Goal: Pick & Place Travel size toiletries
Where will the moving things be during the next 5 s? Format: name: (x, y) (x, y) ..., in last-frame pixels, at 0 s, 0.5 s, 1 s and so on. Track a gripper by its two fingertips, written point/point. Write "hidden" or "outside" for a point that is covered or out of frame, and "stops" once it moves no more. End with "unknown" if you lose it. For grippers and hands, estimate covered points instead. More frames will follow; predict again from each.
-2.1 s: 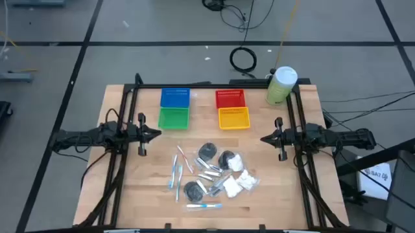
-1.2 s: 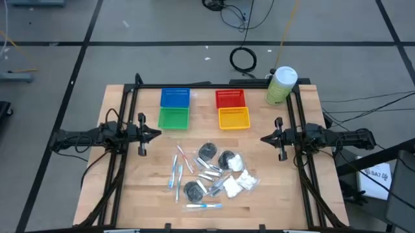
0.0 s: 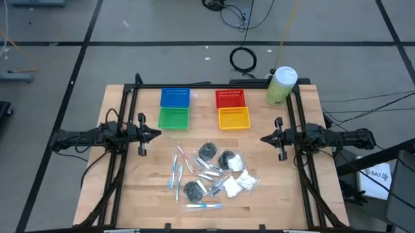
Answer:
robot's right gripper: (260, 141)/(260, 141) (261, 139)/(261, 139) (261, 138)/(261, 138) (266, 138)/(264, 132) (240, 156)/(239, 145) (233, 165)/(233, 155) (235, 170)/(234, 160) (236, 168)/(236, 161) stops

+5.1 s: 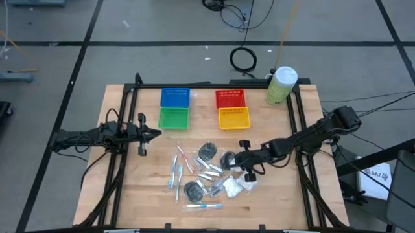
bag of white cotton balls: (236, 164) (235, 161) (235, 160) (234, 154) (232, 147) (230, 135) (232, 118) (234, 105) (233, 99) (231, 93) (228, 96)
robot's right gripper: (235, 164)/(234, 163) (234, 161)/(234, 159) (235, 159)/(234, 157) (231, 153)/(230, 151) (230, 144)/(230, 142) (229, 134)/(229, 132) (231, 115)/(232, 113) (234, 103)/(235, 102) (231, 92)/(232, 90) stops

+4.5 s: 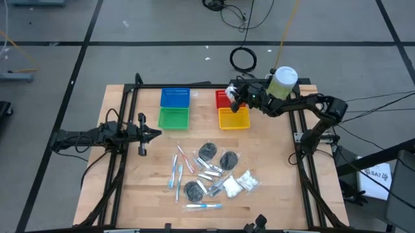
bag of white cotton balls: (231, 93) (228, 96) (224, 99) stops
robot's right gripper: (231, 91)/(232, 90) (231, 92)/(232, 90) (227, 96)/(231, 92) (227, 96)/(231, 91) (222, 102)/(226, 96) (219, 135)/(220, 127) (228, 169)/(226, 161) (234, 176)/(232, 168) (249, 176)/(250, 165) (248, 181)/(249, 171) (249, 185)/(249, 175)

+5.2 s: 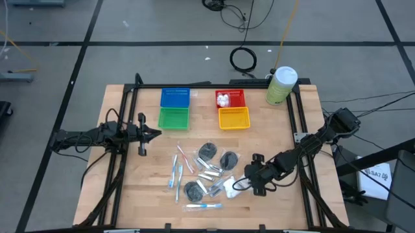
bag of white cotton balls: (246, 182) (247, 173) (247, 173) (247, 173) (247, 173) (247, 173) (247, 172) (247, 170) (245, 169) (239, 168) (237, 158)
robot's right gripper: (250, 180)/(250, 170) (249, 166)/(249, 156) (249, 166)/(249, 156) (249, 166)/(249, 161) (248, 168)/(248, 167) (248, 168)/(248, 167) (248, 168)/(248, 167) (248, 166)/(248, 165) (248, 166)/(248, 165) (238, 167)/(238, 166) (236, 160)/(236, 159)

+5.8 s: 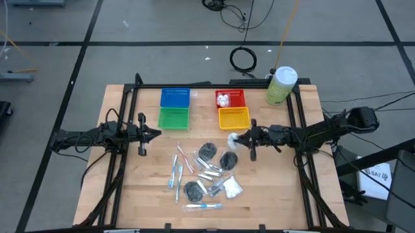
bag of white cotton balls: (234, 141) (236, 126) (237, 113) (234, 104) (231, 95) (232, 94) (231, 95) (231, 98) stops
robot's right gripper: (234, 138)/(234, 137) (236, 120)/(236, 120) (239, 112)/(239, 112) (237, 99)/(238, 99) (233, 94)/(233, 93) (233, 94)/(234, 93) (232, 95)/(235, 92) (233, 93)/(237, 89) (223, 118)/(223, 112) (226, 167)/(222, 160) (233, 185)/(230, 177)

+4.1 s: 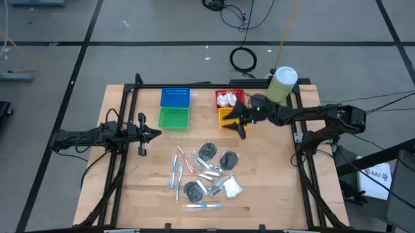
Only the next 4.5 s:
bag of white cotton balls: (232, 188) (232, 188) (234, 187) (236, 185) (238, 184) (242, 169) (241, 164) (237, 161) (237, 159) (238, 163)
dark round item in clear wrap: (228, 161) (228, 161) (228, 161) (228, 161) (228, 161) (228, 160) (226, 159) (221, 156) stops
robot's right gripper: (222, 128)/(221, 121) (227, 174)/(224, 166) (232, 183)/(230, 175) (230, 188)/(228, 178) (240, 189)/(240, 180) (244, 172)/(244, 163) (245, 167)/(246, 159) (238, 161)/(238, 157) (236, 161)/(236, 159) (237, 164)/(237, 164)

